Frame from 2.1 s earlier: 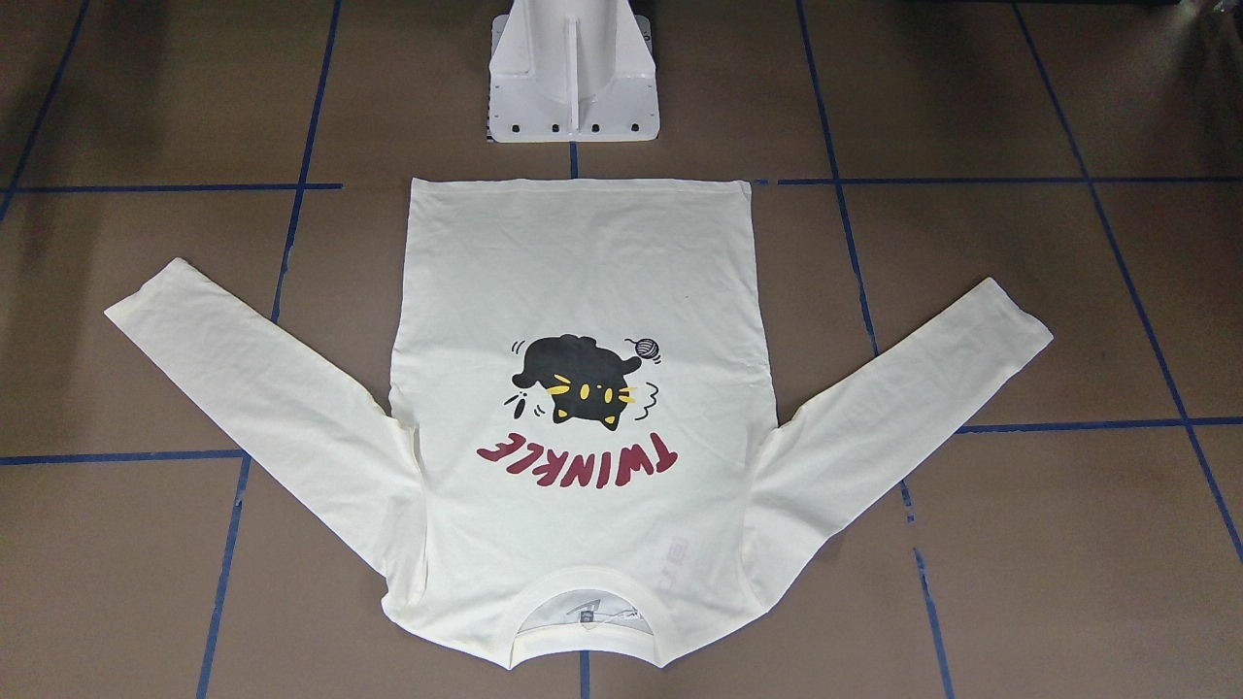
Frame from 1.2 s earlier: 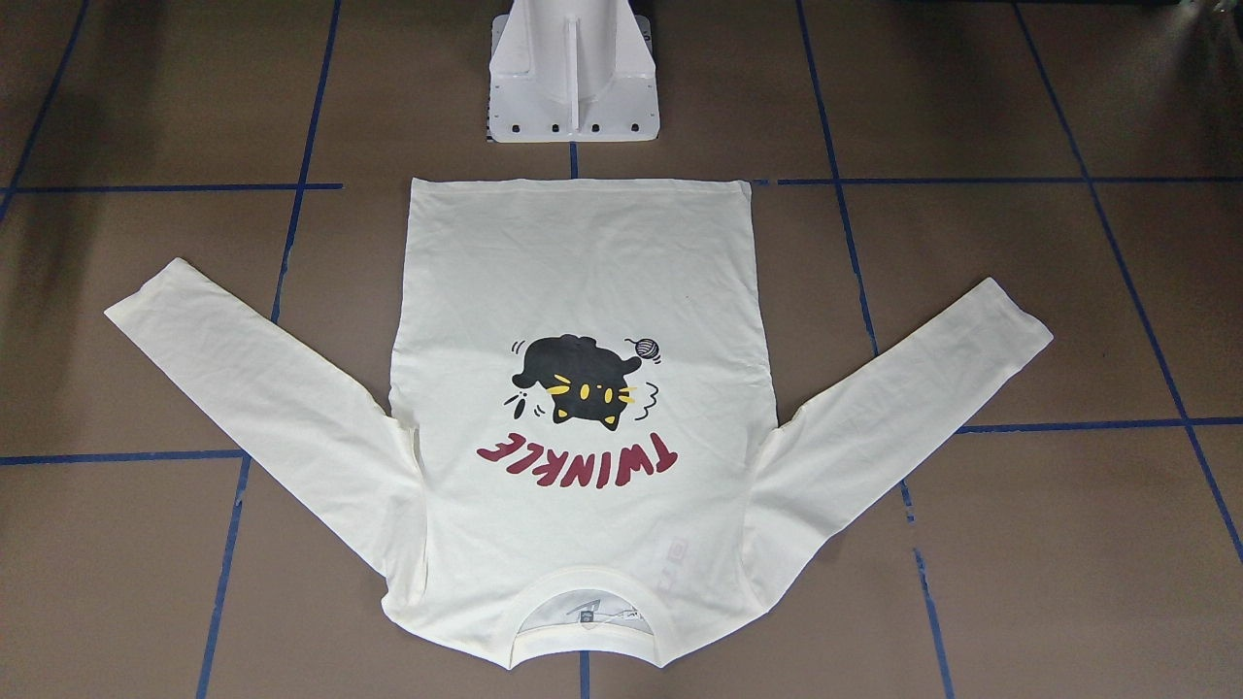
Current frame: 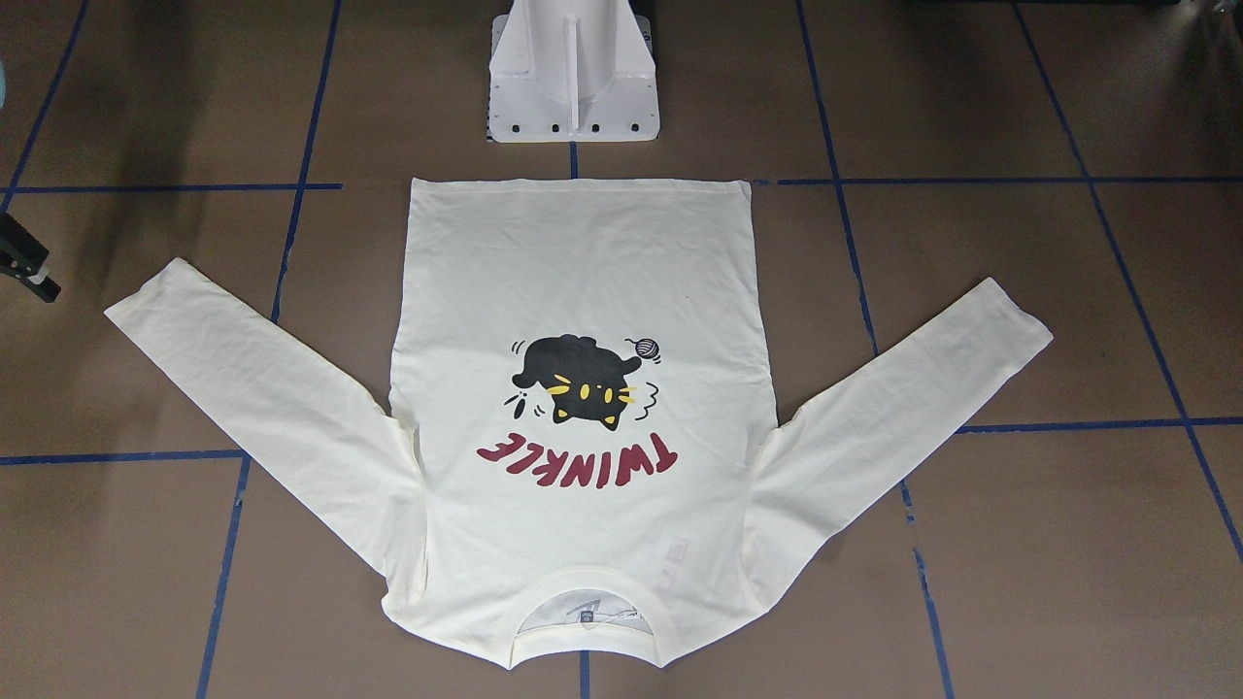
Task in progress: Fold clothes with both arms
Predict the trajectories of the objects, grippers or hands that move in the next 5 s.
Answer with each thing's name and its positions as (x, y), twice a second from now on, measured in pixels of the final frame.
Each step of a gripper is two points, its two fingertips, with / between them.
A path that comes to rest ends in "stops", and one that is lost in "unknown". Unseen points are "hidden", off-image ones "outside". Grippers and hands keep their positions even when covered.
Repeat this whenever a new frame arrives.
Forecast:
white long-sleeved shirt: (581, 415) (581, 415) (581, 415) (581, 415) (581, 415) (583, 415) (584, 415) (595, 417) (609, 418) (620, 419) (621, 419)
robot's right gripper: (80, 296)/(32, 303) (113, 301)/(70, 306) (123, 306)/(81, 310) (130, 309)/(90, 314) (126, 316)/(108, 318) (130, 315)/(129, 315) (180, 314)/(179, 314) (302, 326)/(302, 326) (550, 375)/(550, 375) (722, 416)/(722, 416) (790, 416)/(750, 414)

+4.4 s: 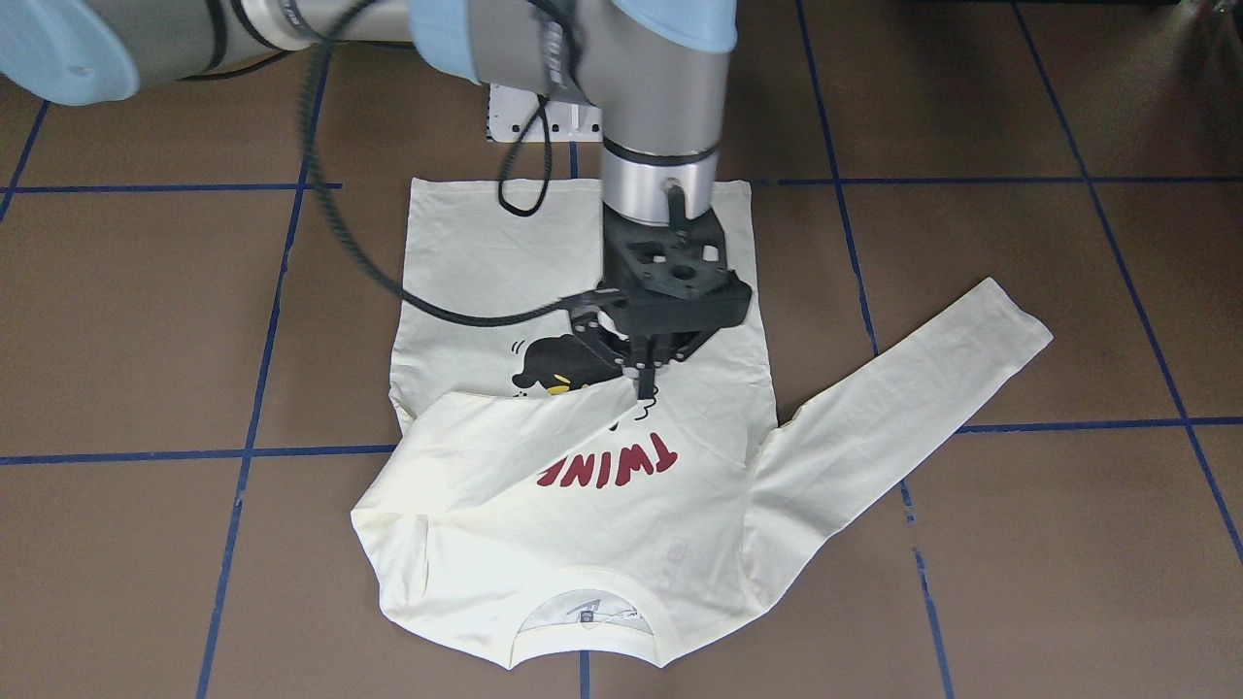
robot's left gripper: outside outside outside outside/(1198, 328) (1126, 308)/(1054, 275) (1053, 302)/(989, 273) (1033, 302)/(975, 275) (1026, 301)/(971, 274) (1019, 301)/(970, 276) (1007, 300)/(980, 287) (987, 298)/(986, 297)
robot's right gripper: (701, 410)/(700, 410) (769, 420)/(750, 419) (803, 422)/(715, 416) (605, 469)/(501, 472) (322, 481)/(212, 504) (224, 437)/(114, 464) (215, 425)/(105, 452) stops

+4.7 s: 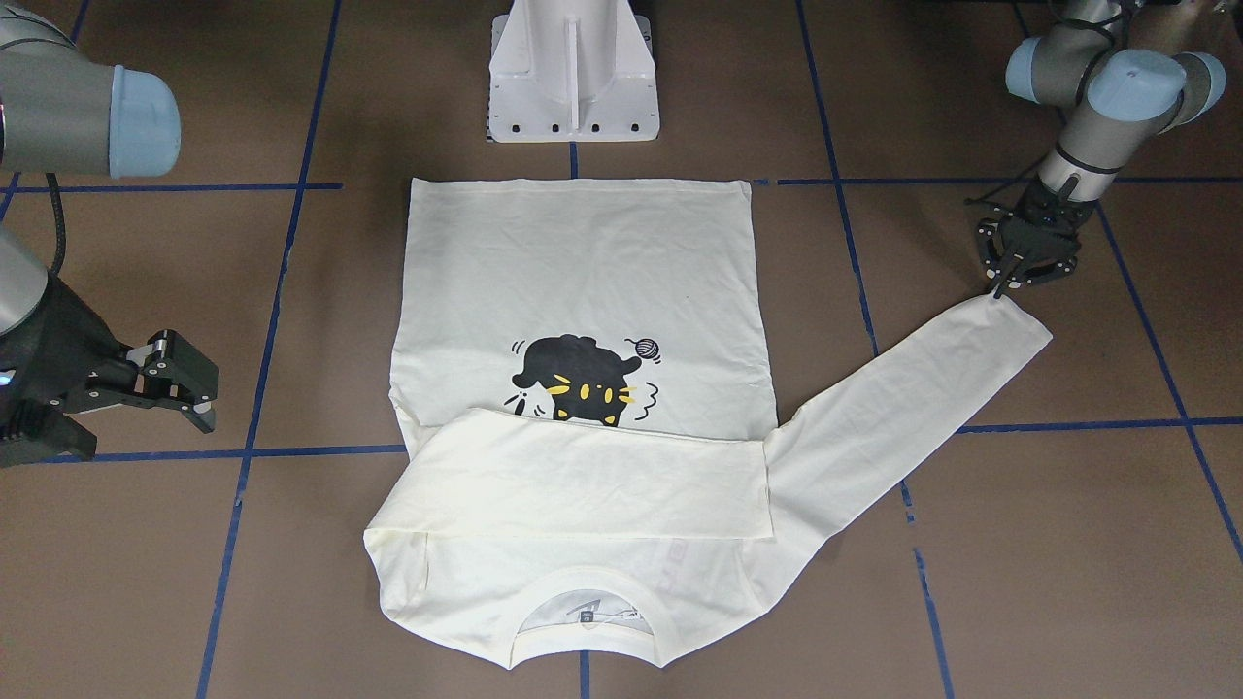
white long-sleeved shirt: (621, 419) (620, 421) (618, 423) (600, 425) (589, 424) stops
robot's left gripper: (1000, 298)/(986, 292) (986, 306)/(985, 305) (1003, 389)/(1002, 388) (896, 440)/(894, 440) (634, 464)/(632, 464) (530, 446)/(529, 446) (480, 414)/(479, 413) (435, 396)/(431, 395) (440, 400)/(376, 373) (585, 383)/(506, 350) (741, 292)/(666, 264)
robot's right gripper: (211, 424)/(101, 450) (209, 425)/(100, 450) (202, 425)/(94, 450) (193, 426)/(86, 449) (184, 428)/(77, 449) (176, 428)/(69, 448) (174, 429)/(68, 448) (175, 429)/(68, 448) (189, 426)/(84, 447) (315, 383)/(226, 398) (416, 232)/(345, 237)

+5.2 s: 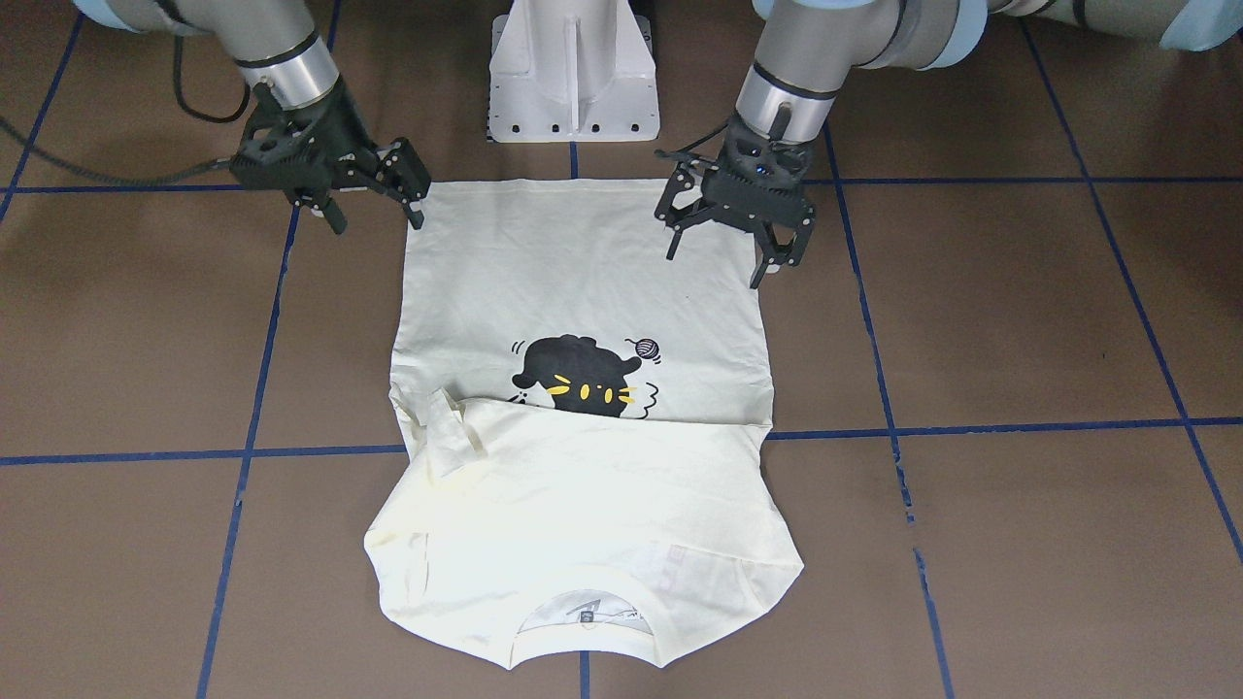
robot's left gripper: (760, 256)/(693, 235) (754, 212)/(709, 205) (759, 199)/(725, 197) (763, 199)/(732, 198) (759, 197)/(730, 195) (749, 193)/(731, 192) (738, 191)/(738, 191) (728, 189)/(727, 189) stops
robot's right gripper: (428, 194)/(362, 196) (439, 158)/(381, 161) (430, 157)/(372, 160) (430, 157)/(371, 160) (429, 157)/(371, 160) (429, 158)/(370, 160) (427, 158)/(369, 161) (406, 163)/(358, 161) (408, 173)/(370, 170) (432, 183)/(398, 181) (430, 189)/(398, 187)

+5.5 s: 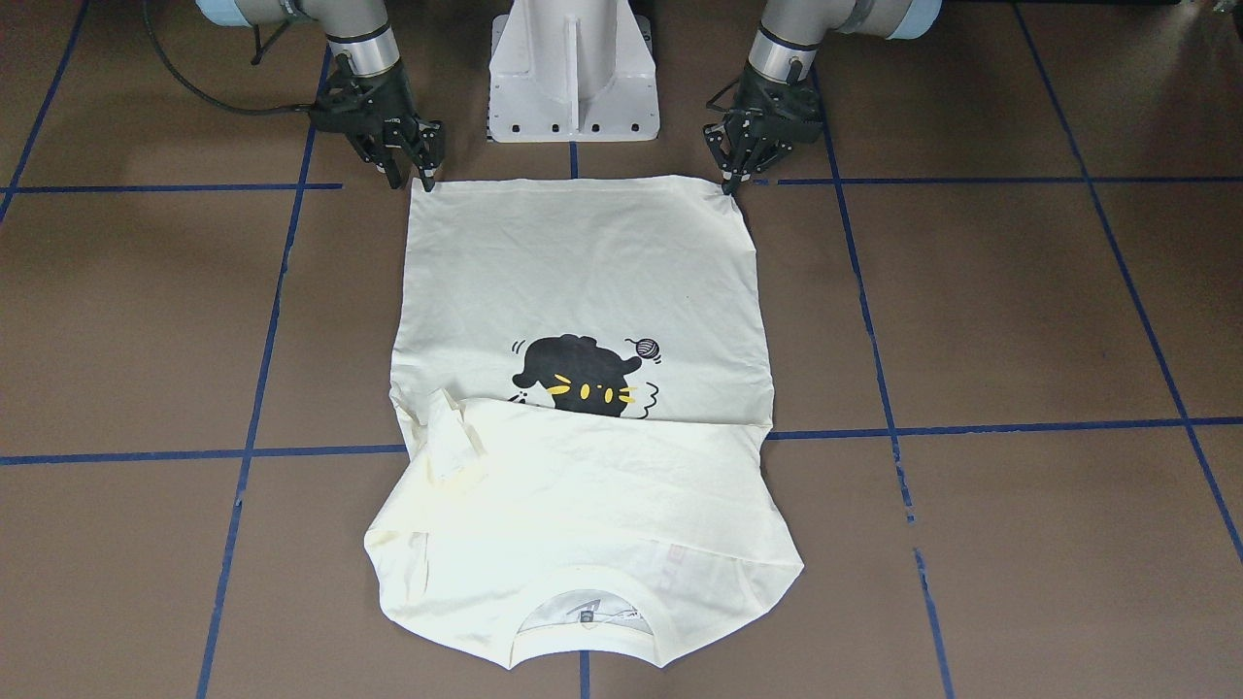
white long-sleeved shirt: (583, 421) (583, 421) (583, 421) (586, 361) (590, 286) (590, 313) (591, 347) (592, 367) (594, 386) (595, 397) (596, 398)
robot's left gripper: (728, 194)/(727, 194) (729, 195)/(729, 195) (730, 195)/(729, 195) (728, 172)/(727, 171) (756, 43)/(756, 43) (773, 82)/(772, 81) (809, 253)/(808, 253) (805, 396)/(804, 396) (802, 452)/(801, 452) (798, 440)/(771, 437) (825, 357)/(755, 340)
robot's right gripper: (430, 190)/(400, 187) (434, 187)/(409, 185) (423, 186)/(422, 186) (417, 166)/(417, 166) (380, 60)/(379, 60) (367, 68)/(367, 68) (349, 231)/(349, 231) (379, 387)/(379, 387) (391, 449)/(390, 449) (418, 449)/(379, 440) (431, 436)/(356, 427)

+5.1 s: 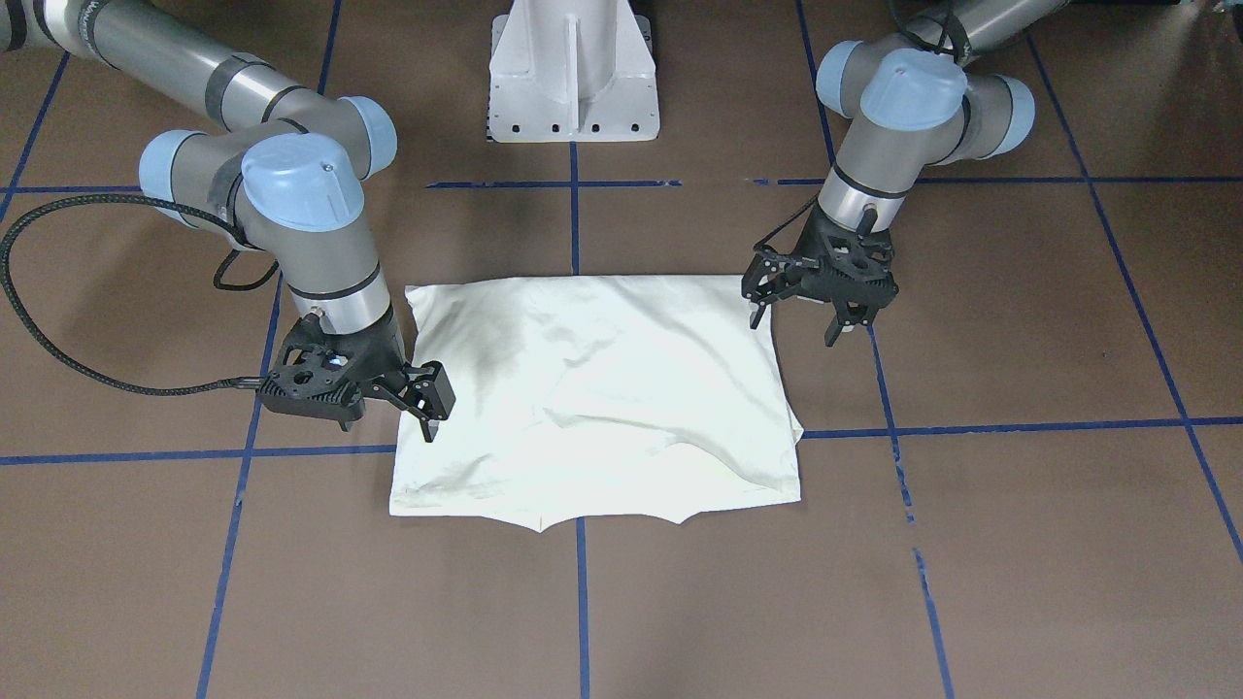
white long-sleeved shirt: (596, 398) (596, 398) (596, 398) (597, 398) (605, 402) (643, 429) (677, 455) (696, 479) (715, 501) stops
robot's left gripper: (823, 346)/(755, 330) (787, 300)/(742, 291) (771, 285)/(729, 278) (760, 286)/(742, 283) (770, 295)/(768, 295) (863, 392)/(861, 391) (893, 570)/(891, 570) (930, 632)/(906, 630) (974, 600)/(891, 583) (980, 587)/(893, 568) (981, 584)/(895, 566)
robot's right gripper: (431, 436)/(355, 426) (429, 435)/(354, 425) (429, 435)/(354, 426) (428, 435)/(353, 425) (425, 426)/(350, 417) (424, 422)/(348, 414) (428, 417)/(352, 409) (450, 409)/(374, 403) (532, 423)/(464, 413) (591, 448)/(538, 440) (595, 446)/(550, 439)

